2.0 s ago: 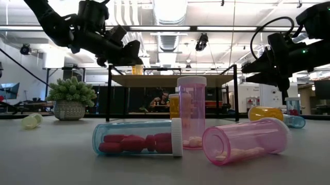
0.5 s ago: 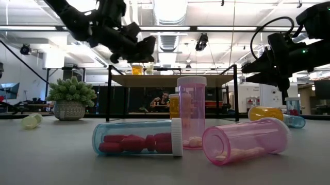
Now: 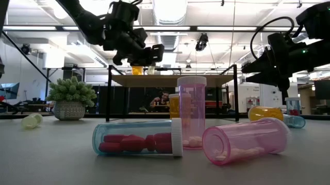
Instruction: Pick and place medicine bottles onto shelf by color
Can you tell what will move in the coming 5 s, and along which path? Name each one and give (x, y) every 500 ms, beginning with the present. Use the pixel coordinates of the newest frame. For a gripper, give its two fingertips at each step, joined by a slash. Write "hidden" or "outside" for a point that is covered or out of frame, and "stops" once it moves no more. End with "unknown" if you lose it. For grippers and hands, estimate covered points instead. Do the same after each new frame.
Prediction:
robot's left gripper: (149, 64)/(153, 64) (149, 65)/(153, 65) (149, 66)/(153, 66) (149, 67)/(153, 67) (150, 70)/(154, 69) (150, 70)/(154, 70) (149, 71)/(154, 71) (149, 70)/(156, 69) (148, 70)/(156, 69) (149, 64)/(157, 63) (157, 25)/(165, 20)

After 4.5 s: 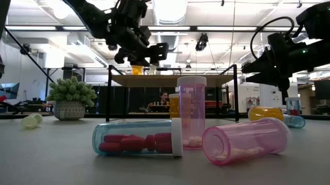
small blue bottle with red pills: (293, 108) (293, 108) (293, 108) (293, 108) (293, 108) (293, 108) (293, 108) (293, 108) (293, 108) (293, 108) (283, 95)
robot's left gripper: (149, 64)/(157, 63) (157, 25)/(165, 20) outside outside outside outside outside outside stops
robot's right gripper: (242, 73)/(245, 80) (242, 73)/(245, 80) (242, 73)/(245, 80) (240, 67)/(244, 75) (245, 26)/(244, 41) (233, 26)/(239, 37) (262, 41)/(274, 46) (285, 70)/(295, 71) (289, 86)/(300, 88) (288, 99)/(297, 99) (289, 107)/(295, 106)

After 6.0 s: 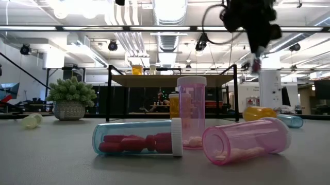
small blue bottle with red pills: (257, 61) (222, 57) (204, 63) (202, 67) (202, 68) (197, 65) (192, 63) (193, 64) (194, 66) stops
robot's right gripper: (252, 53)/(255, 57) (219, 49)/(222, 51) (202, 59)/(206, 60) (198, 64)/(203, 65) (200, 62)/(204, 63) (195, 59)/(199, 61) (190, 55)/(194, 57) (191, 57)/(195, 59) (194, 62)/(198, 64) stops

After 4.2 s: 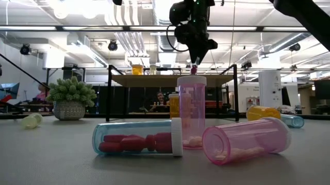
robot's right gripper: (194, 63)/(198, 64) (195, 63)/(199, 64) (195, 62)/(200, 64) (198, 41)/(205, 44) (215, 41)/(224, 40) (196, 49)/(207, 52) (199, 54)/(211, 54) (194, 63)/(206, 64) (193, 62)/(205, 64) (192, 66)/(200, 68) (191, 66)/(199, 68)

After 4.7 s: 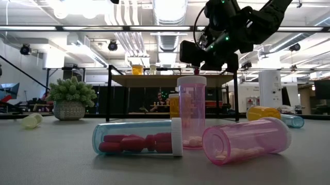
small blue bottle with red pills: (196, 67) (196, 66) (196, 66) (196, 65) (186, 65) (176, 67) (173, 69) stops
robot's right gripper: (192, 66)/(200, 68) (192, 65)/(199, 67) (193, 65)/(199, 67) (192, 62)/(198, 64) (184, 52)/(189, 53) (167, 62)/(172, 63) (173, 70)/(178, 70) (169, 70)/(174, 71) (170, 70)/(175, 71) (170, 70)/(175, 71) (169, 72)/(176, 73)

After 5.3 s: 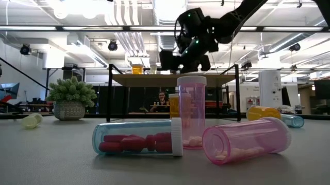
robot's right gripper: (171, 70)/(180, 71) (172, 59)/(183, 64) (206, 43)/(218, 53) (275, 62)/(293, 63) outside outside outside outside outside outside outside

